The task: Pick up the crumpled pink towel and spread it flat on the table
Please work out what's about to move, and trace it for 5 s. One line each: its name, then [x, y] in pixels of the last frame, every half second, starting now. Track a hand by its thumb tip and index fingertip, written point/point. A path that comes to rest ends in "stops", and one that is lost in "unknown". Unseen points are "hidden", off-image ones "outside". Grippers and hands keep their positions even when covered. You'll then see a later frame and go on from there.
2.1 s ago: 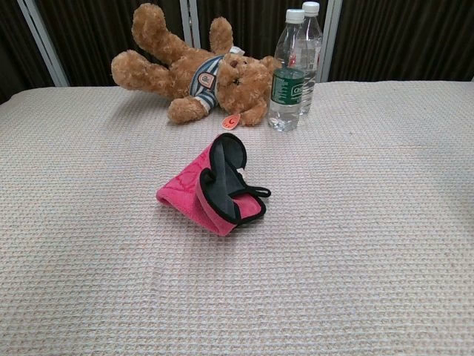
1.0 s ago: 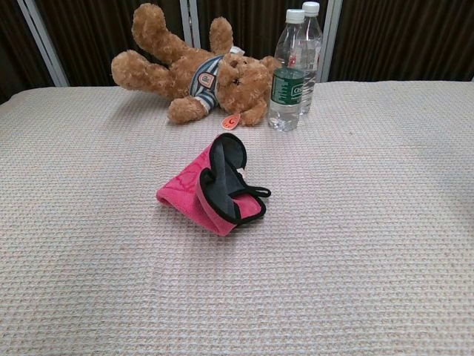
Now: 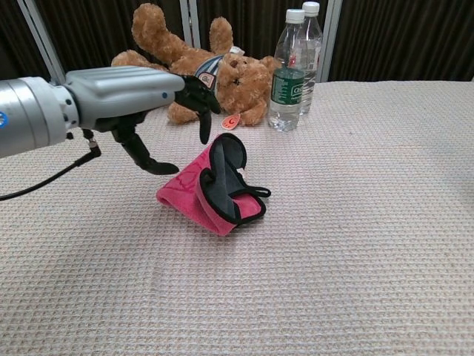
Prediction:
pink and gray towel: [215, 187] [215, 188] [215, 188] [215, 188] [214, 185] [213, 170] [235, 135] [290, 93] [304, 86] [313, 82] [308, 76]
left robot hand: [178, 170]/[204, 143] [204, 180]/[227, 162] [201, 183]/[211, 169] [197, 182]/[202, 171] [195, 166]/[197, 161] [193, 97]/[194, 92] [234, 29]/[236, 24] outside outside outside outside
right robot hand: outside outside outside outside outside outside outside outside [398, 161]/[382, 109] [381, 167]/[375, 125] [395, 155]/[402, 110]

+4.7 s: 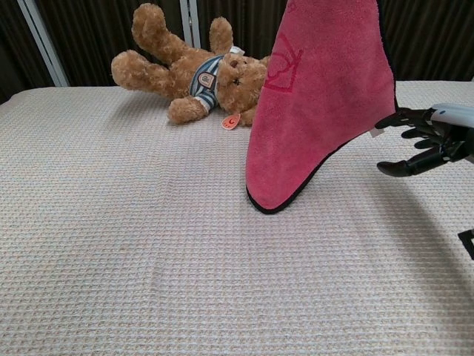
pink and gray towel: [315, 81] [305, 74] [293, 75] [299, 79] [303, 82] [304, 82] [304, 82] [300, 80] [306, 68] [313, 57] [299, 62]
right robot hand: [378, 165]/[376, 126] [403, 149]/[415, 102] [394, 151]/[405, 103] [388, 155]/[390, 129] [389, 161]/[388, 151] [394, 165]/[395, 160] [394, 167]/[396, 162] [398, 144]/[400, 139] [420, 74]/[422, 69] outside outside

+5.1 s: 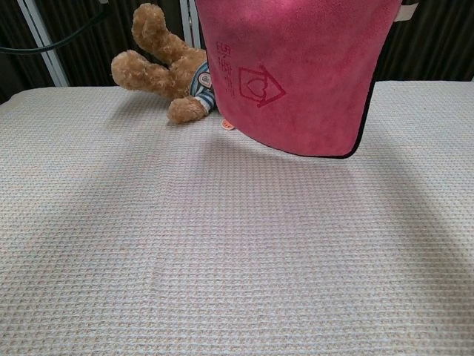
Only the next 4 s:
pink and gray towel: [295, 63] [285, 84] [280, 114] [288, 139] [291, 166] [283, 185] [278, 211] [277, 217] [277, 217]
left robot hand: outside [201, 24]/[202, 19] [195, 74]/[195, 70] [188, 113]/[188, 108] [181, 146]/[181, 141] [170, 177]/[169, 172] [146, 223]/[171, 185] [91, 209]/[127, 151] outside
right robot hand: outside outside [414, 56]/[416, 51] [440, 94]/[442, 89] [460, 139]/[461, 135] [447, 177]/[448, 173] [437, 227]/[421, 168] [473, 219]/[453, 141] outside

